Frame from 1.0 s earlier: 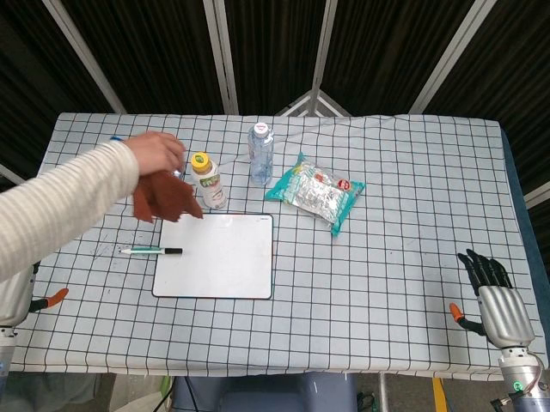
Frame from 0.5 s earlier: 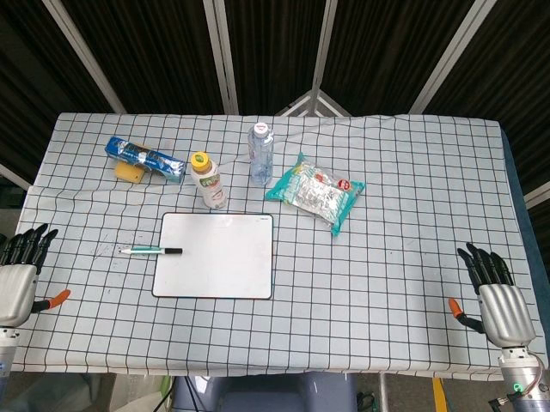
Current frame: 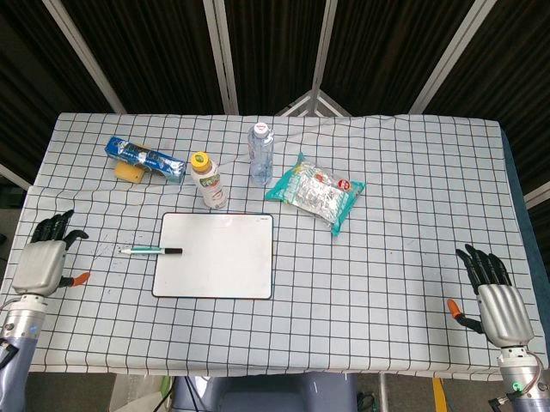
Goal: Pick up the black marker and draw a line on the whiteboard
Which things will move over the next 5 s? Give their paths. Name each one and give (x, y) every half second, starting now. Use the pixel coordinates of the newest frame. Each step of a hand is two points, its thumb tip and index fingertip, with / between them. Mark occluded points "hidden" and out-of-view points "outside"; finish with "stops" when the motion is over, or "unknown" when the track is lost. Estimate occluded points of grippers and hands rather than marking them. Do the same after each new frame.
green and white marker with black cap: (151, 251) (151, 251) (151, 251) (154, 249) (174, 246) (210, 246) (237, 248) (241, 248) (215, 241) (210, 241) (233, 251)
left robot hand: (88, 274)/(88, 237) (136, 258)/(137, 239) (149, 256)/(149, 244) (157, 254)/(157, 244) (177, 250)/(177, 242) (212, 250)/(211, 242) (239, 252)/(238, 245) (242, 252)/(241, 245) (216, 245)/(216, 238) (210, 245)/(210, 238) (234, 255)/(234, 248)

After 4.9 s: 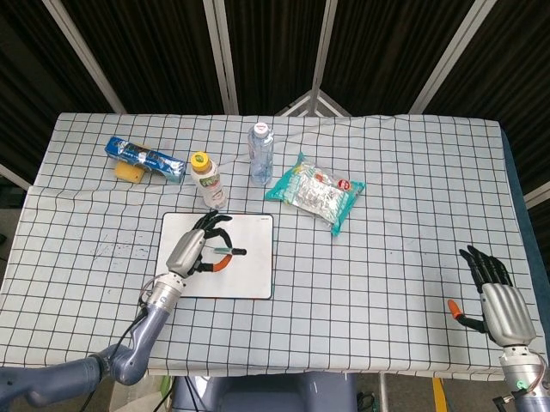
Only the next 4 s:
green and white marker with black cap: (229, 251) (247, 251) (247, 254) (224, 260) (206, 268) (166, 265) (134, 250) (146, 248) (156, 241)
left robot hand: (230, 255)/(230, 248) (249, 254)/(248, 247) (249, 258)/(248, 251) (225, 264)/(225, 256) (207, 272)/(207, 264) (167, 269)/(168, 261) (135, 255)/(135, 246) (147, 257)/(146, 240) (139, 264)/(137, 219)

